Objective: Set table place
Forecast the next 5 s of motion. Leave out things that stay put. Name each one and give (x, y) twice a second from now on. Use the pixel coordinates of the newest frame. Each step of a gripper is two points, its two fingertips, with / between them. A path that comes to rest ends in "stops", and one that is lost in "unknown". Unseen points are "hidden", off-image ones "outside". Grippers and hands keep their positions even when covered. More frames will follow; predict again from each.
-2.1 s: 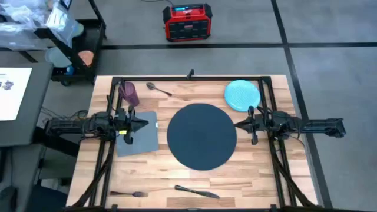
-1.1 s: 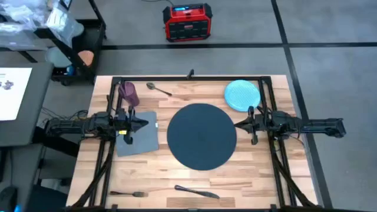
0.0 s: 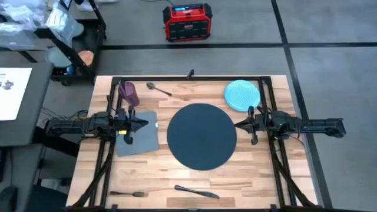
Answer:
left gripper: (148, 121)/(148, 122) (148, 120)/(148, 122) (144, 115)/(144, 117) (155, 117)/(155, 121) (165, 119)/(165, 125) (177, 122)/(177, 129) (185, 125)/(184, 131) (184, 125)/(183, 131) (186, 127)/(185, 133) (186, 129)/(185, 135) (183, 131)/(182, 134)
right gripper: (234, 125)/(234, 126) (234, 125)/(234, 126) (234, 125)/(234, 126) (234, 125)/(234, 126) (234, 125)/(234, 126) (234, 124)/(234, 125) (231, 120)/(231, 121) (224, 122)/(224, 123) (222, 124)/(222, 125) stops

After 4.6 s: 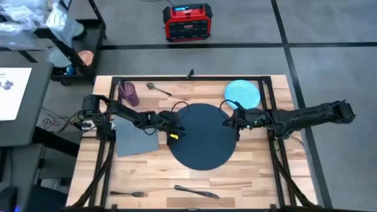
dark round placemat: (201, 137) (201, 137) (197, 139) (192, 140) stops
left gripper: (186, 129)/(184, 135) (182, 131)/(182, 134) (177, 133)/(176, 135) (173, 133)/(172, 136) (179, 127)/(178, 133) (181, 120)/(180, 126) (192, 112)/(192, 116) (209, 103)/(209, 107) (215, 95)/(214, 97) (217, 92)/(216, 94) (220, 94)/(219, 96)
right gripper: (222, 123)/(222, 124) (221, 123)/(221, 124) (221, 122)/(221, 123) (221, 121)/(221, 122) (224, 116)/(225, 117) (228, 118)/(228, 119) (228, 117)/(228, 118) (229, 108)/(229, 110) (236, 96)/(237, 99) (243, 92)/(244, 94) (247, 92)/(247, 95)

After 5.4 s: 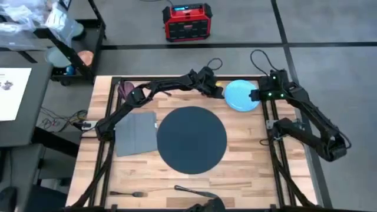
left gripper: (224, 97)/(223, 98) (225, 96)/(224, 98) (226, 95)/(225, 97) (227, 96)/(225, 99) (226, 99)/(224, 102) (234, 97)/(233, 99) (239, 96)/(238, 97) (233, 90)/(232, 92) (214, 86)/(213, 88) (183, 108)/(183, 110) (179, 110)/(179, 112)
right gripper: (249, 95)/(249, 97) (248, 96)/(249, 97) (248, 96)/(248, 98) (247, 97)/(248, 98) (247, 97)/(248, 98) (246, 99)/(247, 101) (242, 100)/(243, 103) (240, 97)/(240, 100) (239, 97)/(240, 100) (239, 98)/(239, 101) (235, 98)/(235, 101)

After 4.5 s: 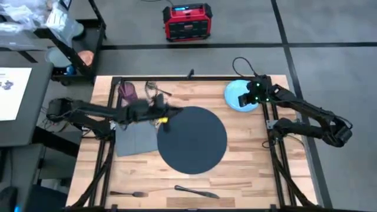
light blue plate: (242, 95) (242, 96) (242, 96) (237, 98) (236, 98) (229, 99) (220, 101) (217, 101) stops
left gripper: (183, 108)/(183, 110) (179, 110)/(179, 112) (176, 113)/(176, 114) (175, 111)/(175, 112) (174, 109)/(174, 111) (174, 107)/(174, 109) (174, 106)/(174, 107) (179, 102)/(179, 104) (188, 97)/(187, 98) (195, 94)/(194, 95) (200, 93)/(199, 95)
right gripper: (239, 98)/(239, 101) (235, 98)/(235, 101) (231, 98)/(232, 101) (225, 99)/(227, 102) (224, 100)/(226, 102) (218, 101)/(220, 104) (211, 102)/(212, 105) (215, 102)/(216, 105) (226, 101)/(226, 104) (232, 100)/(233, 103) (233, 100)/(234, 102)

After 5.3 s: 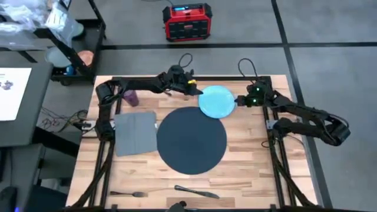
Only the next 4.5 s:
light blue plate: (217, 101) (217, 101) (217, 101) (217, 101) (217, 101) (217, 101) (217, 101) (214, 101) (211, 101) (207, 102)
left gripper: (203, 92)/(202, 94) (200, 88)/(199, 90) (205, 87)/(201, 90) (199, 90)/(195, 93) (198, 92)/(195, 95) (201, 88)/(198, 91) (203, 87)/(199, 90) (202, 82)/(200, 84) (202, 75)/(200, 76) (200, 75)/(197, 77)
right gripper: (234, 100)/(234, 102) (239, 100)/(239, 101) (238, 100)/(237, 104) (238, 100)/(236, 104) (238, 100)/(236, 104) (236, 100)/(235, 105) (235, 100)/(233, 104) (230, 101)/(229, 103) (225, 101)/(225, 103) (222, 99)/(223, 101)

